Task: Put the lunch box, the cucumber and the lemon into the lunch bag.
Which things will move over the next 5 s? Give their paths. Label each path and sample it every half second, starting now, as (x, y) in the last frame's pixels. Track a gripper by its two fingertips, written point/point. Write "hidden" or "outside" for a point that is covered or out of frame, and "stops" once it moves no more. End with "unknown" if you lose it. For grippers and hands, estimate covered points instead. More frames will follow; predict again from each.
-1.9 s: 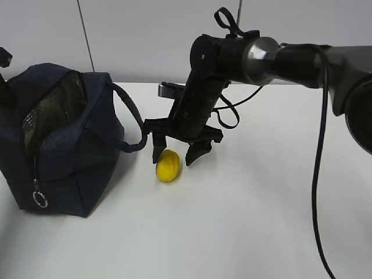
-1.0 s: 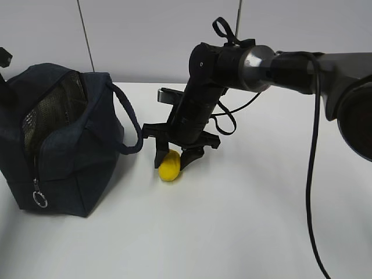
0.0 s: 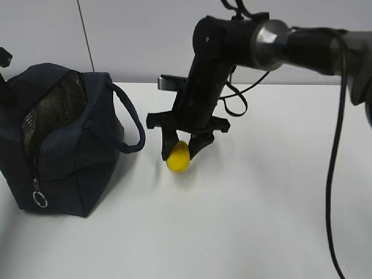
yellow lemon: (178, 157) (123, 108) (84, 74) (74, 84) (51, 137) (56, 128) (57, 128) (58, 128) (58, 128) (59, 128) hidden
navy lunch bag: (63, 139) (63, 139) (63, 139) (63, 139) (63, 139) (63, 139) (63, 139) (63, 139) (63, 139) (63, 139) (88, 131)
robot's left gripper: (12, 103)/(12, 103) (13, 103)/(13, 103) (14, 103)/(14, 103) (14, 103)/(14, 103) (14, 103)/(14, 103) (14, 103)/(14, 103) (16, 102)/(16, 102) (17, 102)/(17, 102) (17, 103)/(17, 103) (18, 103)/(18, 103) (40, 105)/(40, 105)
robot's right gripper: (165, 162)/(185, 162) (105, 94)/(128, 104) (70, 62)/(92, 77) (60, 68)/(83, 83) (46, 70)/(73, 90) (32, 66)/(61, 81) (99, 79)/(130, 82) (92, 88)/(122, 93) (86, 109)/(115, 115) (90, 112)/(111, 116) (118, 124)/(119, 124)

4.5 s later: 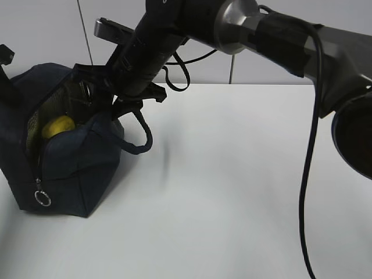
yellow lemon: (59, 128) hidden hidden hidden hidden (165, 120) (170, 129) hidden hidden hidden hidden
navy lunch bag: (63, 139) (89, 131) (115, 123) (139, 120) (160, 123) (181, 127) (184, 136) (185, 141) stops
pale green lunch box: hidden hidden (139, 121) (149, 124) (168, 129) (186, 135) (190, 142) (190, 146) hidden hidden hidden
robot's left gripper: (18, 103)/(18, 103) (41, 105)/(41, 105) (76, 89)/(76, 89) (115, 83)/(115, 83) (130, 76)/(130, 76) (148, 87)/(148, 87) (153, 101)/(153, 101) (153, 102)/(154, 100) (151, 107)/(165, 91) (152, 98)/(166, 81) (130, 82)/(140, 65)
robot's right gripper: (91, 113)/(110, 116) (119, 124)/(120, 124) (151, 93)/(152, 93) (183, 76)/(183, 76) (215, 96)/(215, 96) (223, 97)/(223, 97) (226, 106)/(227, 106) (224, 115)/(225, 114) (211, 114)/(232, 108) (213, 84)/(236, 79) (231, 30)/(255, 25)

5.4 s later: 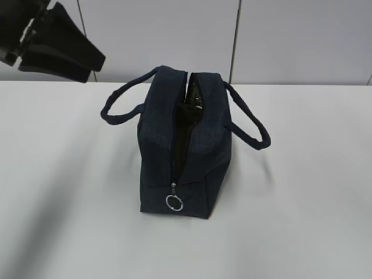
robot's left gripper: (95, 75)/(105, 65) (43, 96)/(58, 94) (41, 95)/(58, 96) (2, 161)/(17, 166) outside outside stops
robot's right gripper: outside (330, 14)/(349, 11) outside (371, 112)/outside (364, 134)/outside (337, 169)/(351, 161) (320, 193)/(332, 181) (308, 194)/(319, 183) (265, 208)/(275, 197) (209, 267)/(216, 253) (183, 232)/(190, 221)

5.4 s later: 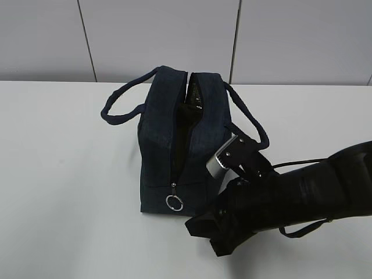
robot's right gripper: (185, 231)/(193, 221) (177, 222)/(185, 213) (171, 211)/(179, 202) (161, 209)/(169, 201) (160, 210)/(167, 201) (161, 209)/(168, 201) (165, 205)/(165, 205) (164, 205)/(164, 205) (167, 207)/(167, 207) (167, 198)/(167, 198) (167, 180)/(167, 180)

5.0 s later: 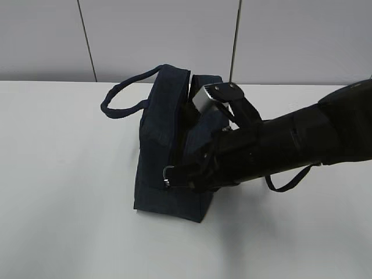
robot's left gripper: outside outside outside outside outside outside (36, 142)/(64, 153) (107, 144)/(132, 155) (138, 132)/(161, 142) (157, 136)/(160, 138) (167, 142)/(167, 142)
robot's right gripper: (167, 180)/(167, 180) (160, 133)/(160, 133) (177, 120)/(177, 120) (180, 117)/(180, 117) (177, 92)/(177, 92) (177, 92)/(177, 92) (177, 97)/(177, 97) (177, 97)/(177, 97) (177, 97)/(177, 97) (177, 96)/(177, 96) (185, 80)/(185, 80)

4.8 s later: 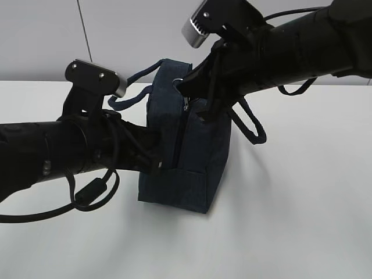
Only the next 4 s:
robot's left gripper: (160, 138)/(161, 138) (167, 143)/(167, 143) (166, 146)/(166, 146) (165, 149)/(165, 149) (165, 154)/(165, 154) (161, 162)/(161, 162) (146, 159)/(160, 165) (129, 100)/(150, 103) (141, 74)/(162, 75)
robot's right gripper: (180, 90)/(180, 90) (184, 73)/(184, 73) (177, 61)/(177, 61) (183, 47)/(183, 47) (184, 53)/(184, 53) (189, 57)/(189, 57) (190, 58)/(190, 58) (187, 60)/(187, 60) (187, 60)/(187, 60)

